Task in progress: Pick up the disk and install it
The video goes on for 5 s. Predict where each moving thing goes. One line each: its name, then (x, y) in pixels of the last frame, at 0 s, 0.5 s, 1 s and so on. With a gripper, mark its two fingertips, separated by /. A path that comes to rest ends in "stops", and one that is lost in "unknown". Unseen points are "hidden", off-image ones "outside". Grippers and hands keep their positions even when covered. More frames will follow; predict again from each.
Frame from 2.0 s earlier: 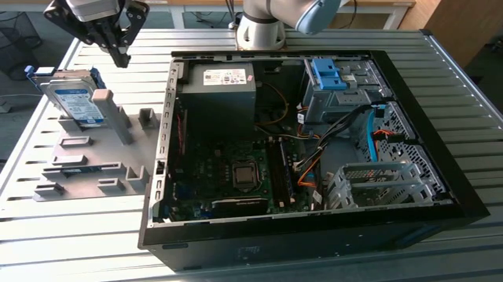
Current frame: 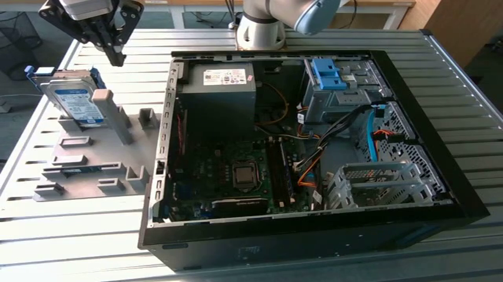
gripper: (125, 64)/(125, 64) (125, 64)/(124, 64) (125, 63)/(124, 63) (121, 62)/(121, 62) (113, 62)/(113, 62) (110, 62)/(109, 62) (104, 62)/(103, 62) (97, 62)/(97, 62) (87, 62)/(87, 62) (82, 62)/(82, 62) (78, 62)/(77, 62)

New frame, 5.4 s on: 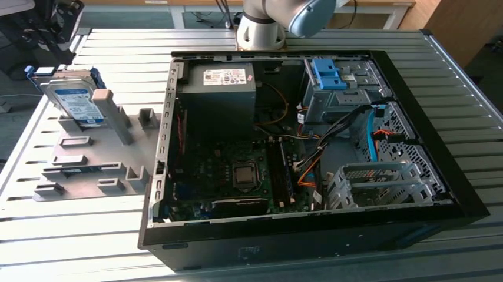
gripper: (74, 62)/(74, 62) (70, 62)/(70, 62) (66, 62)/(66, 62) (65, 61)/(65, 61) (65, 61)/(65, 61) (65, 61)/(65, 61) (65, 61)/(65, 61) (63, 59)/(63, 59) (54, 57)/(53, 57) (45, 56)/(44, 56) (38, 56)/(38, 56)

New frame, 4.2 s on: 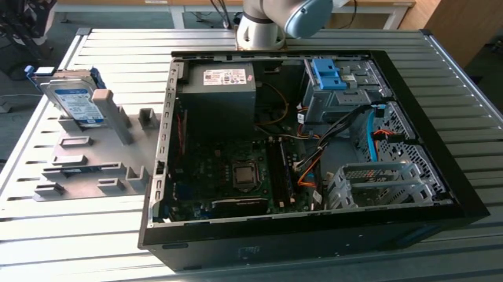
gripper: (49, 57)/(49, 57) (41, 56)/(41, 56) (37, 56)/(37, 56) stops

